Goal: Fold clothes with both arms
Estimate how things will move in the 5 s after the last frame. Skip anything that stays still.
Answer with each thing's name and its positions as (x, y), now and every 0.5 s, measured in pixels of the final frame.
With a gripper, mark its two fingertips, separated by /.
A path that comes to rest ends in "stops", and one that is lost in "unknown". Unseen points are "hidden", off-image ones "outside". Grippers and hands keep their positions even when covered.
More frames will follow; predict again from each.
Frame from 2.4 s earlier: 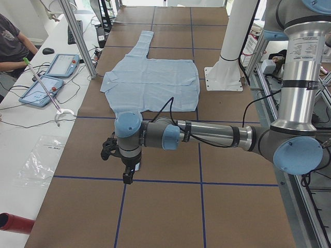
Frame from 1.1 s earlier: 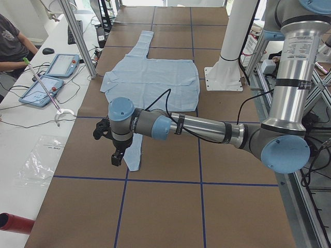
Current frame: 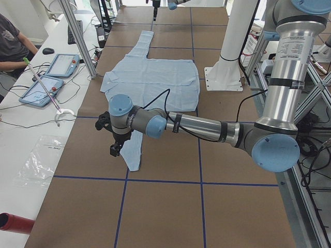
robot's left gripper: (118, 154)/(128, 140) (118, 157)/(128, 142) (118, 157)/(128, 143) (118, 157)/(128, 143) (117, 157)/(128, 143) (117, 157)/(128, 143) (117, 157)/(128, 142) (117, 157)/(128, 142) (117, 157)/(127, 143) (117, 159)/(127, 144) (117, 164)/(127, 150)
robot's right gripper: (155, 24)/(155, 20) (153, 31)/(153, 27) (152, 33)/(152, 29) (151, 34)/(151, 30) (151, 34)/(151, 31) (151, 34)/(151, 32) (151, 33)/(151, 33) (149, 32)/(149, 32) (141, 30)/(141, 30) (131, 33)/(131, 33) (127, 45)/(127, 45)

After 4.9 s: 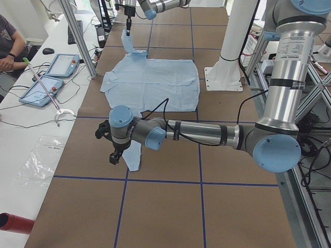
robot's left gripper: (117, 163)/(127, 148) (117, 167)/(127, 152) (117, 168)/(127, 153) (117, 168)/(127, 153) (116, 169)/(125, 153) (125, 167)/(129, 151) (133, 168)/(134, 154) (135, 172)/(136, 160) stops
robot's right gripper: (127, 39)/(127, 39) (129, 61)/(129, 61) (133, 80)/(133, 80) (132, 85)/(132, 82) (133, 84)/(133, 79) (138, 70)/(140, 63) (141, 57)/(141, 50) (142, 52)/(143, 45) stops

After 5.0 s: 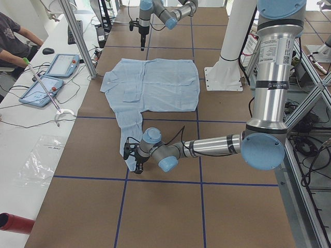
light blue shirt: (146, 92) (146, 92) (146, 92) (146, 92) (146, 92) (146, 92) (147, 91) (147, 90) (148, 88) (149, 86) (150, 85)
robot's left gripper: (136, 172)/(136, 161) (135, 171)/(136, 161) (135, 172)/(136, 161) (135, 172)/(135, 162) (135, 173)/(135, 163) (135, 169)/(135, 166) (132, 161)/(132, 161) (122, 127)/(122, 126) (119, 84)/(119, 84) (122, 61)/(122, 60) (133, 69)/(133, 68)
robot's right gripper: (143, 51)/(143, 45) (143, 51)/(143, 45) (143, 51)/(143, 45) (143, 51)/(143, 45) (143, 51)/(143, 45) (143, 51)/(143, 45) (143, 50)/(143, 44) (147, 45)/(147, 39) (151, 37)/(150, 31) (152, 34)/(151, 28) (152, 34)/(151, 29)

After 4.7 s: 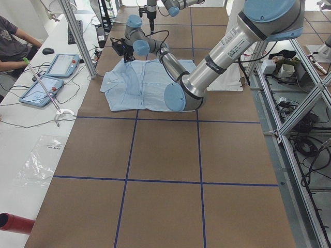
robot's left gripper: (126, 63)/(126, 63) (139, 69)/(139, 69) (149, 67)/(147, 64) (151, 68)/(147, 59) (156, 75)/(153, 65) (164, 86)/(163, 75) (169, 95)/(169, 84) (169, 97)/(169, 86) stops
robot's right gripper: (152, 34)/(151, 28) (152, 35)/(151, 29) (152, 35)/(151, 29) (152, 35)/(151, 29) (156, 38)/(156, 33) (168, 50)/(169, 45) (181, 58)/(182, 53) (187, 61)/(187, 55) (189, 63)/(189, 57) (190, 63)/(190, 58) (191, 63)/(191, 59)

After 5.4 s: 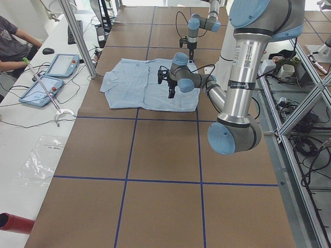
robot's left gripper: (169, 98)/(169, 87) (169, 98)/(169, 87) (169, 98)/(169, 87) (169, 98)/(169, 87) (169, 98)/(169, 87) (169, 99)/(169, 88) (176, 106)/(175, 94) (190, 110)/(187, 99) (194, 112)/(191, 102) (194, 112)/(191, 104) (194, 113)/(191, 105)

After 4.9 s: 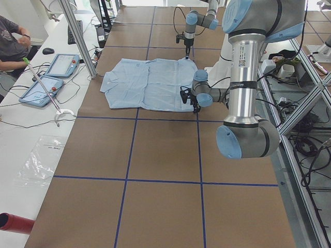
light blue shirt: (150, 85) (150, 85) (150, 85) (150, 85) (149, 84) (147, 84) (146, 84) (146, 84) (142, 84) (139, 84) (135, 84)
robot's left gripper: (194, 113)/(191, 105) (194, 112)/(192, 106) (193, 111)/(192, 107) (192, 108)/(192, 108) (193, 103)/(193, 103) (192, 102)/(192, 102) (189, 102)/(189, 102) (186, 101)/(186, 101) (182, 98)/(182, 98) (166, 91)/(166, 91) (150, 92)/(150, 92)
robot's right gripper: (187, 59)/(187, 59) (187, 59)/(187, 59) (186, 59)/(186, 59) (186, 59)/(186, 59) (184, 56)/(184, 56) (182, 54)/(182, 54) (180, 53)/(180, 53) (178, 51)/(178, 51) (175, 50)/(175, 50) (165, 46)/(165, 46) (154, 44)/(154, 44)

